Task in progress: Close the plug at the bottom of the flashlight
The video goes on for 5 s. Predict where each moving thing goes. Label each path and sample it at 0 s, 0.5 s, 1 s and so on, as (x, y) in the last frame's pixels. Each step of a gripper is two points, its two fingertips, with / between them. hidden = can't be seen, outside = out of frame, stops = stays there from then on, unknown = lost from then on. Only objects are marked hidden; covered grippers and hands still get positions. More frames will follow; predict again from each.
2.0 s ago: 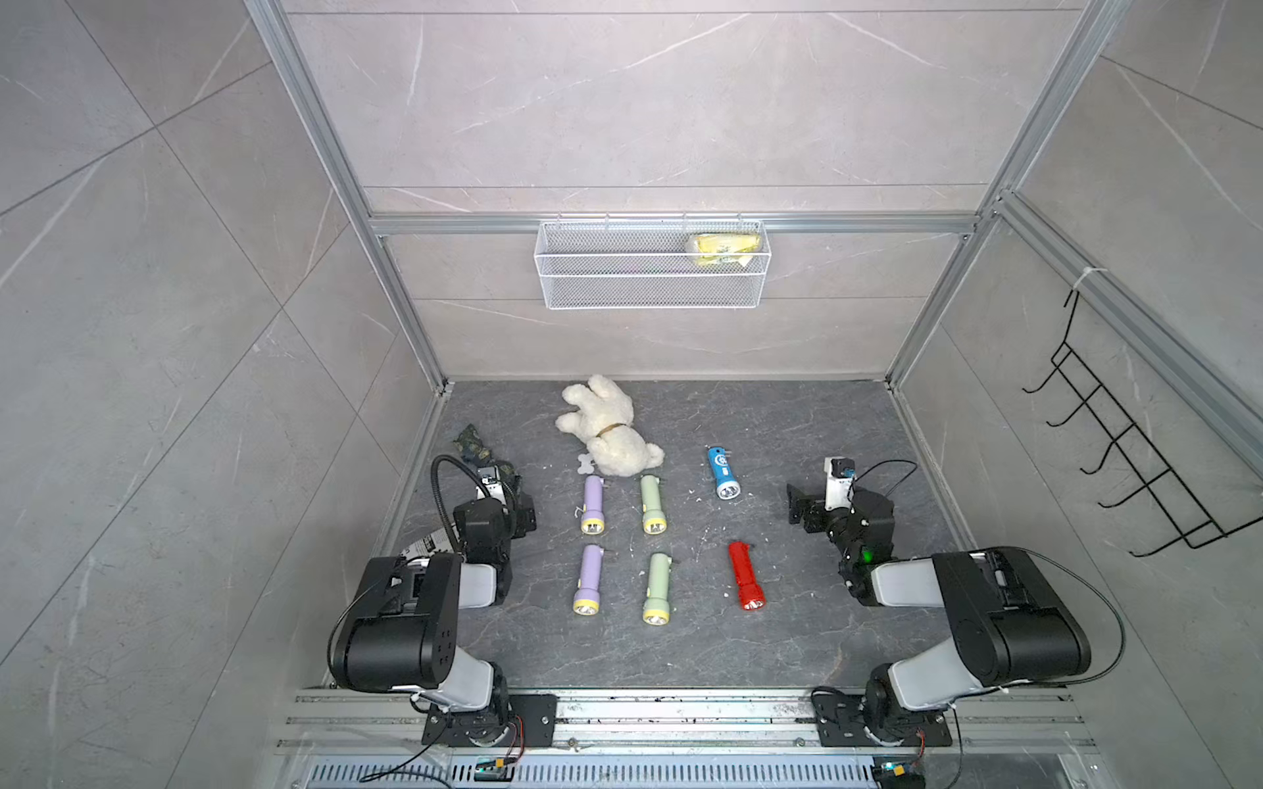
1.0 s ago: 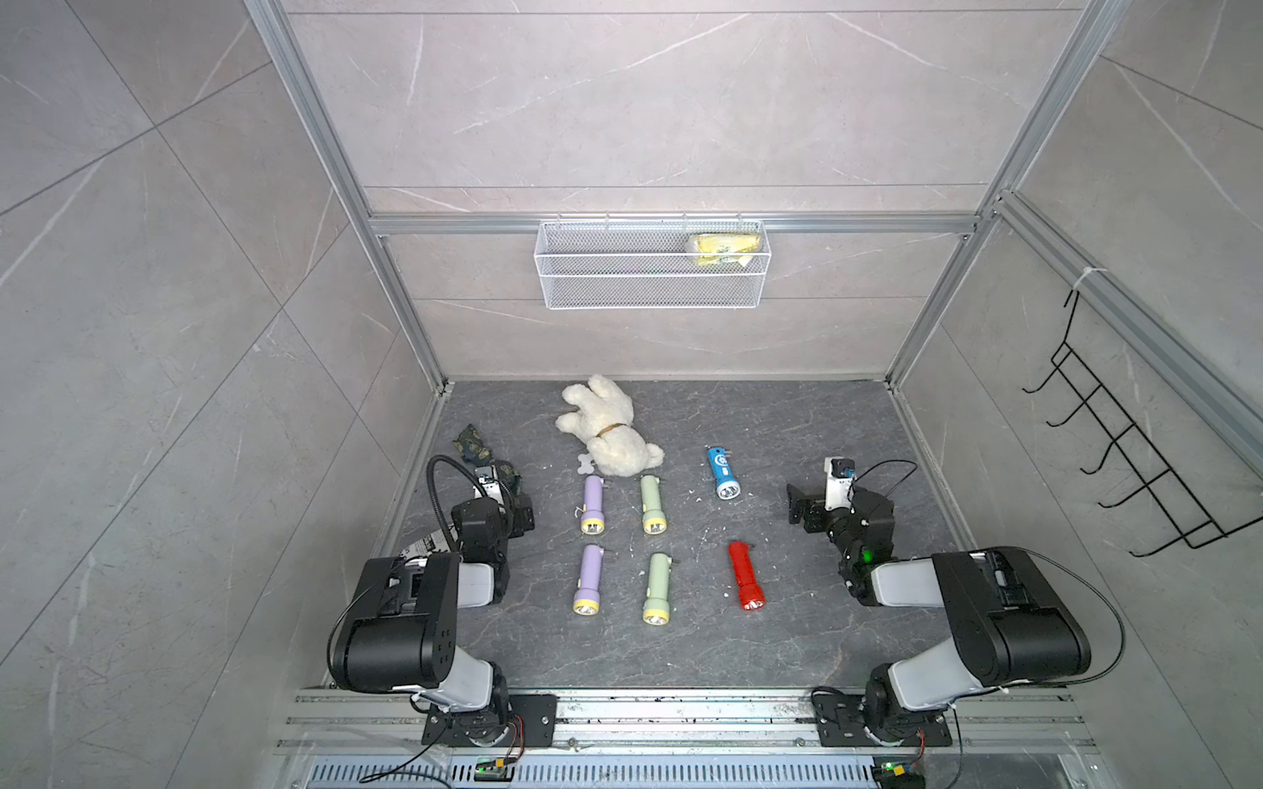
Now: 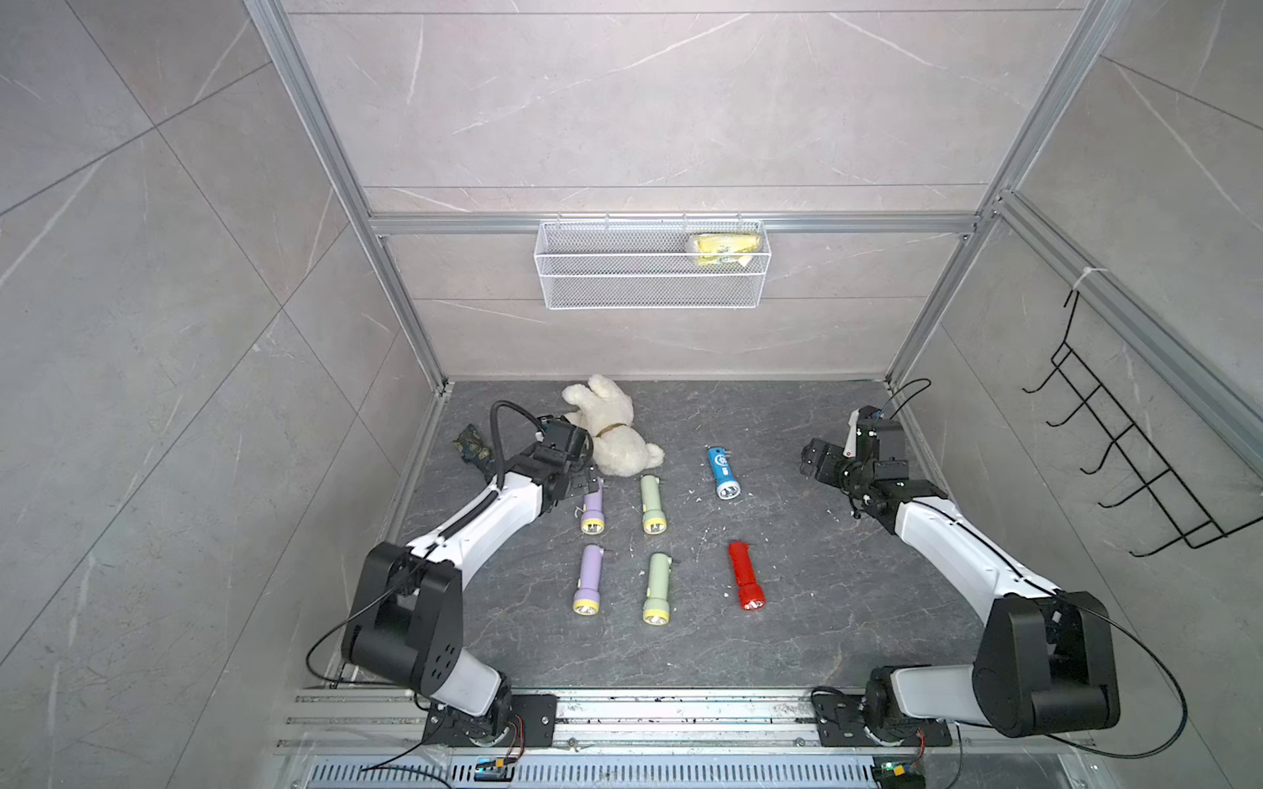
purple flashlight: (592, 505) (592, 505) (592, 505) (592, 505) (593, 504) (586, 483) (609, 440) (650, 433) (660, 444) (662, 454) (664, 456)
robot's left gripper: (535, 485)/(581, 475) (572, 489)/(605, 484) (580, 497)/(608, 494) (582, 500)/(605, 498) (586, 501)/(602, 499) (572, 472)/(590, 472) (606, 419)/(623, 425) (657, 413)/(669, 427) (667, 437)/(677, 452) stops
robot's right gripper: (805, 451)/(849, 467) (800, 460)/(844, 476) (799, 461)/(843, 476) (799, 461)/(843, 477) (800, 462)/(844, 478) (784, 461)/(826, 475) (741, 438)/(775, 440) (713, 425)/(730, 411) (687, 420)/(698, 402) (674, 426)/(683, 415) (673, 428)/(680, 418)

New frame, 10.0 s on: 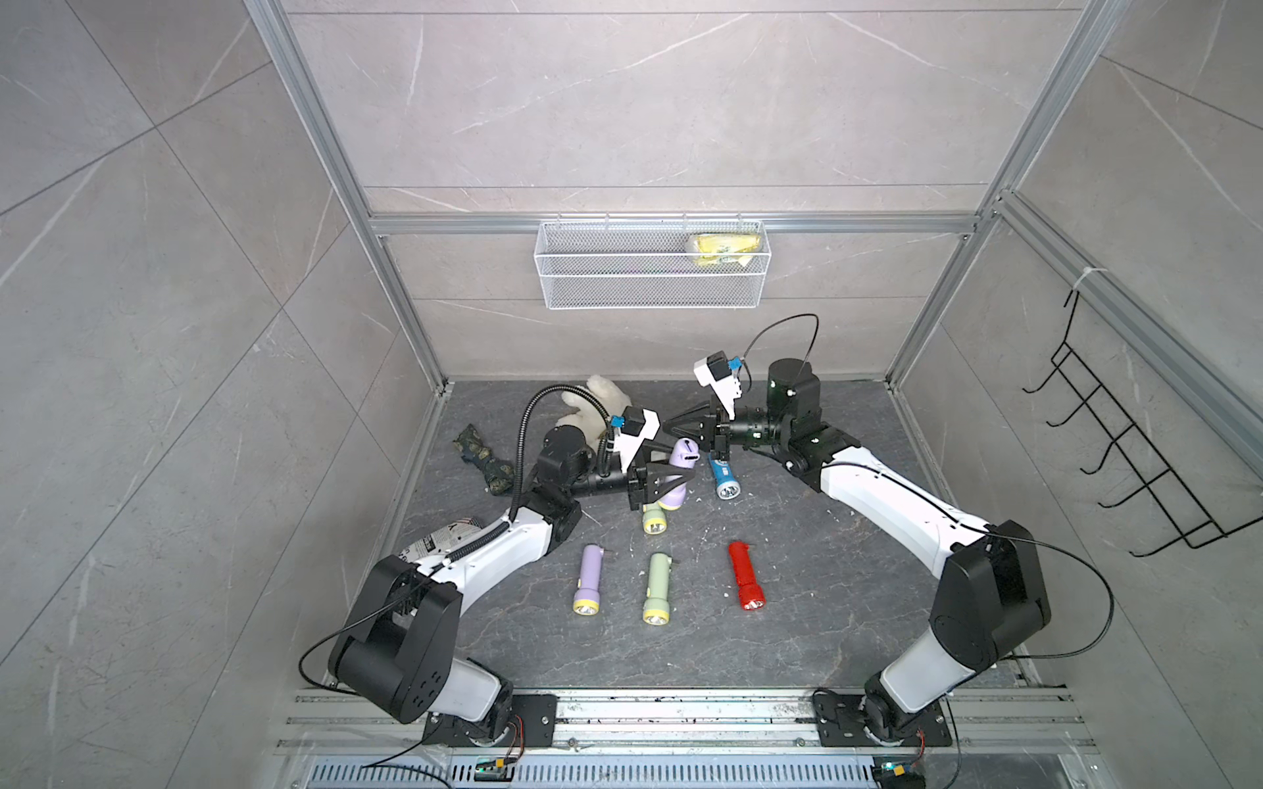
purple flashlight: (679, 473) (679, 459) (651, 463) (604, 485) (579, 503) stops
robot's left gripper: (688, 457)/(693, 473) (689, 437)/(694, 457) (668, 441)/(679, 456) (586, 459)/(602, 461) (571, 499)/(587, 498) (569, 504)/(585, 503) (562, 502)/(594, 499) (562, 463)/(607, 454) (627, 481)/(666, 477) (638, 500)/(664, 498) (636, 502)/(660, 501)
robot's right gripper: (662, 428)/(663, 425) (664, 436)/(667, 432) (685, 435)/(709, 427) (712, 447)/(756, 440) (719, 454)/(764, 448) (719, 454)/(764, 448) (718, 455)/(763, 449) (719, 461)/(764, 455) (730, 470)/(775, 465) stops

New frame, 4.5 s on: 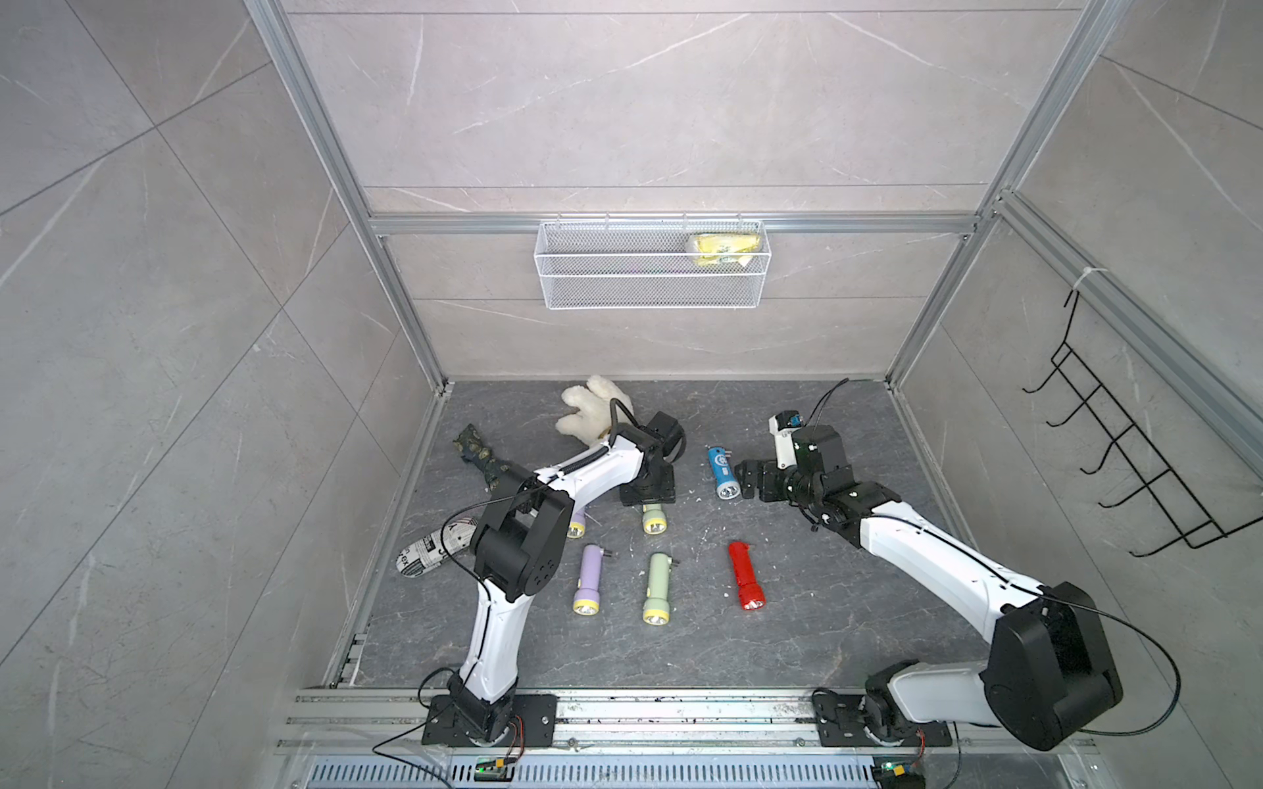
green flashlight: (651, 505) (650, 505) (648, 505) (653, 494) (665, 491) (662, 476) (663, 471) (665, 471) (665, 474) stops
robot's left gripper: (638, 500)/(664, 498) (636, 502)/(660, 501) (640, 503)/(657, 503) (655, 478)/(671, 478) (678, 463)/(693, 468) (668, 454)/(679, 466) (670, 458)/(678, 472) (674, 458)/(681, 473) (673, 460)/(681, 474) stops
robot's right gripper: (736, 469)/(781, 466) (737, 471)/(781, 468) (738, 469)/(782, 466) (733, 468)/(776, 466) (725, 447)/(766, 443) (698, 442)/(719, 428) (684, 436)/(691, 423) (671, 441)/(674, 430) (667, 443)/(670, 433) (664, 450)/(667, 441) (663, 450)/(664, 443)

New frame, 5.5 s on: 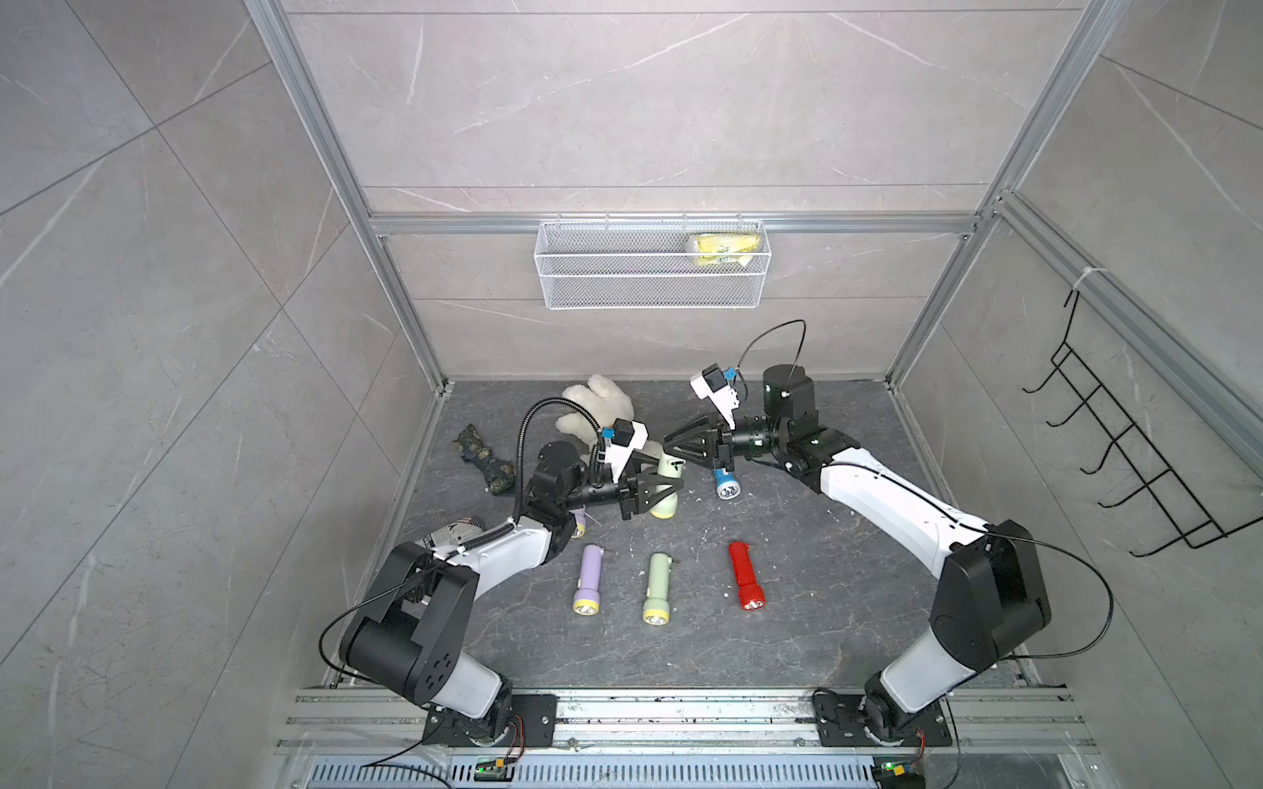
robot's left gripper: (678, 470)/(683, 484) (687, 462)/(690, 480) (686, 455)/(690, 474) (688, 463)/(691, 480) (689, 465)/(691, 481) (690, 464)/(693, 480) (689, 469)/(692, 484) (689, 473)/(692, 489) (688, 473)/(691, 489) (685, 461)/(689, 480) (685, 443)/(693, 457)
robot's right gripper: (663, 450)/(664, 443) (658, 457)/(658, 456) (683, 445)/(686, 440) (691, 442)/(695, 431) (686, 444)/(687, 429) (677, 446)/(677, 432) (673, 451)/(673, 442) (671, 452)/(672, 446) (669, 444)/(669, 444) (689, 427)/(693, 423) (715, 439)/(744, 438)

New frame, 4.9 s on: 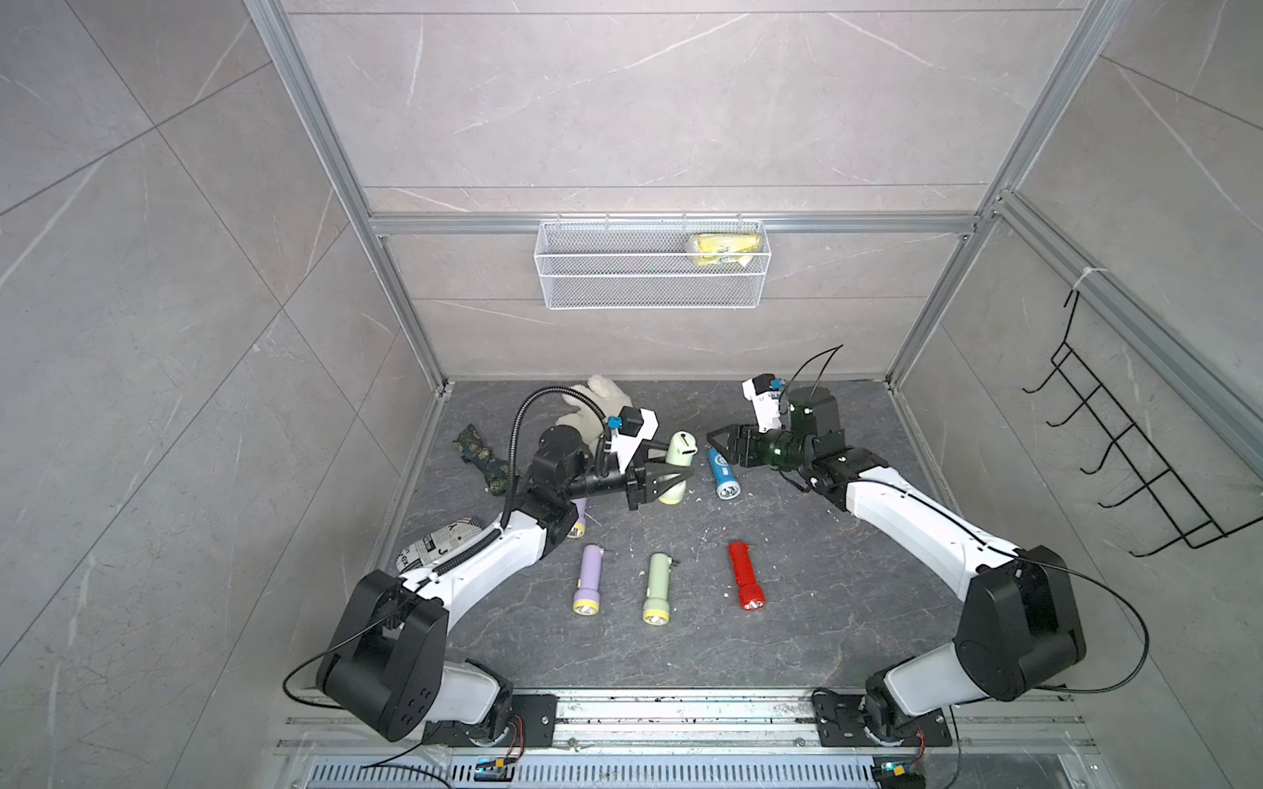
green flashlight: (677, 467) (671, 464) (664, 501) stops
robot's left gripper: (685, 453)/(691, 469) (672, 457)/(686, 458) (657, 505)/(674, 503) (654, 507)/(671, 505) (647, 508)/(673, 505) (666, 456)/(695, 452) (694, 457)/(721, 454) (709, 472)/(734, 469) (703, 484)/(725, 484) stops
robot's right gripper: (708, 436)/(729, 435) (742, 443)/(787, 443) (753, 443)/(799, 444) (754, 438)/(800, 438) (753, 438)/(799, 439) (757, 441)/(803, 441) (767, 446)/(815, 446) (766, 452)/(813, 454) stops

